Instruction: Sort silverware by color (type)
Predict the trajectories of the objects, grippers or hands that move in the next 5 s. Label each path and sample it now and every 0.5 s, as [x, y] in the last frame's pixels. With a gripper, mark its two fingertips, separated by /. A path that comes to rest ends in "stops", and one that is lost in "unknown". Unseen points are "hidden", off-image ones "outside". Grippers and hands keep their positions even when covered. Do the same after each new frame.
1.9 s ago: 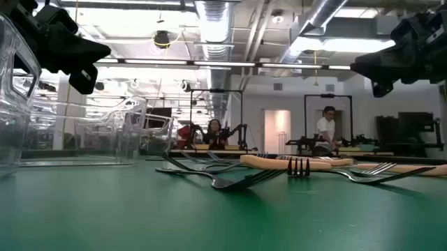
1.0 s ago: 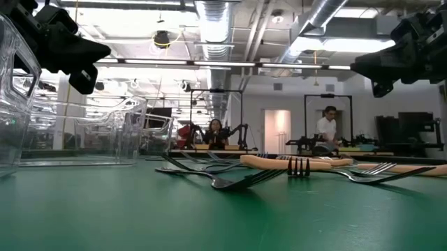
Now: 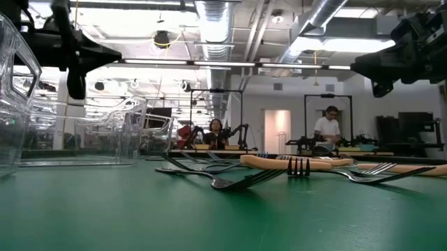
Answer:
robot's left gripper: [121, 57]/[121, 57] [119, 64]/[119, 64] [119, 64]/[119, 64] [117, 49]/[117, 49] outside outside outside outside outside outside outside
robot's right gripper: [354, 64]/[349, 71] [352, 50]/[348, 58] [350, 36]/[346, 47] [354, 27]/[349, 40] outside [328, 2]/[333, 17] [345, 62]/[356, 65] [381, 77]/[392, 78] [386, 111]/[397, 112] [399, 139]/[410, 139] [399, 146]/[410, 147]

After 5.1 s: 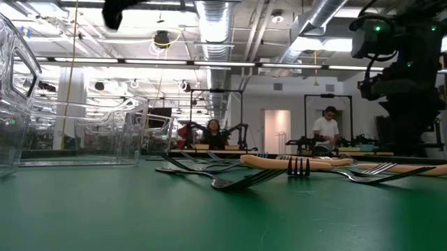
silver fork: [363, 165] [363, 165] [363, 165] [363, 165] [363, 165] [363, 165] [363, 165] [363, 165] [353, 155] [315, 134] [234, 94]
robot's left gripper: outside [135, 10]/outside [135, 14]/outside [135, 14]/outside [135, 15]/outside [135, 16]/outside [134, 17]/[135, 2] [134, 18]/[135, 3] [134, 19]/[135, 4] [134, 19]/[135, 4] [127, 8]/outside
robot's right gripper: [398, 146]/[409, 147] [407, 162]/[419, 162] [409, 175]/[418, 173] [398, 164]/[398, 164] [343, 124]/[344, 124] [358, 145]/[370, 148] [363, 170]/[375, 169] [373, 176]/[378, 175] [369, 168]/[370, 168] [321, 134]/[321, 134] [229, 88]/[229, 89]

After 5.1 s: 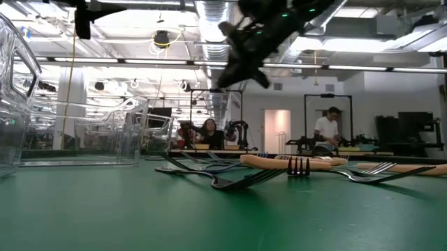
silver fork: [218, 86] [168, 74] [147, 85] [145, 91] [146, 99] [147, 110] [147, 116] [145, 142] [143, 150] stops
robot's left gripper: [125, 7]/outside [123, 6]/outside [122, 6]/outside [122, 7]/outside [122, 8]/outside [122, 9]/outside [122, 9]/outside [122, 10]/outside [122, 10]/outside [122, 15]/[124, 1] [122, 17]/[124, 3]
robot's right gripper: [215, 86]/[216, 87] [161, 71]/[161, 71] [145, 88]/[146, 89] [143, 76]/[144, 77] [147, 98]/[148, 99] [151, 108]/[153, 110] [151, 109]/[154, 111] [151, 95]/[157, 101] [208, 79]/[212, 82] [203, 113]/[206, 115] [193, 143]/[196, 143]

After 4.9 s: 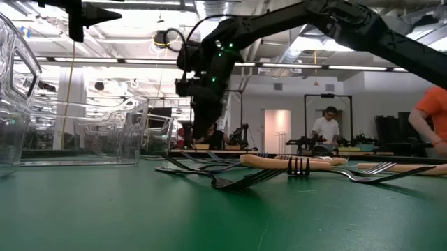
dark metal fork: [204, 166] [204, 166] [204, 166] [204, 166] [204, 166] [204, 166] [204, 166] [203, 165] [202, 164] [201, 163] [202, 139]
robot's right gripper: [194, 139]/[197, 140] [188, 140]/[189, 140] [187, 151]/[189, 151] [186, 158]/[188, 156] [188, 158]/[189, 157] [195, 154]/[196, 153] [202, 137]/[202, 138] [196, 157]/[199, 157] [198, 158]/[201, 156] [200, 161]/[202, 160] [203, 159]/[204, 159]

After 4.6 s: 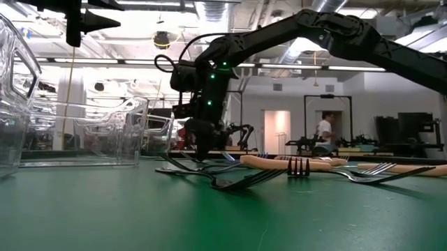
dark metal fork: [201, 162] [202, 133] [203, 104] [177, 76] [150, 66] [145, 81] [149, 97] [149, 103] [149, 111] [148, 145] [148, 150]
robot's left gripper: [121, 23]/[124, 10] [121, 23]/[124, 10] [121, 21]/[124, 8] [122, 17]/[124, 3] stops
robot's right gripper: [201, 161]/[201, 160] [207, 156]/[207, 156] [209, 114]/[209, 114] [175, 75]/[175, 75] [145, 64]/[146, 64] [145, 80]/[146, 81] [147, 95]/[148, 95] [149, 101]/[150, 101] [148, 101]/[150, 101] [147, 100]/[151, 102] [171, 52]/[176, 56]

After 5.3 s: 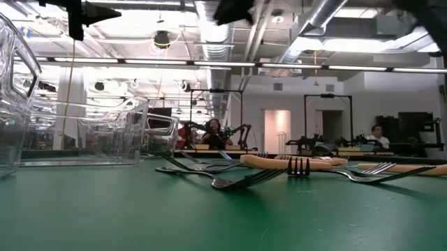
fork with wooden handle: [305, 160] [305, 160] [305, 160] [305, 160] [305, 160] [302, 159] [299, 159] [297, 159] [296, 159] [296, 159] [286, 144]
robot's left gripper: [121, 14]/[123, 0] [121, 14]/outside [122, 15]/[124, 1] [121, 19]/[124, 6] [120, 22]/[123, 9] [120, 24]/[123, 11] stops
robot's right gripper: [211, 23]/[215, 29] [278, 13]/[282, 17] [346, 95]/[353, 95] [321, 151]/[335, 152] [315, 171]/[329, 171] [323, 170]/[326, 170] [301, 145]/[303, 146] [284, 133]/[290, 134] [277, 167]/[292, 167] [290, 172]/[292, 172] [280, 146]/[282, 147]

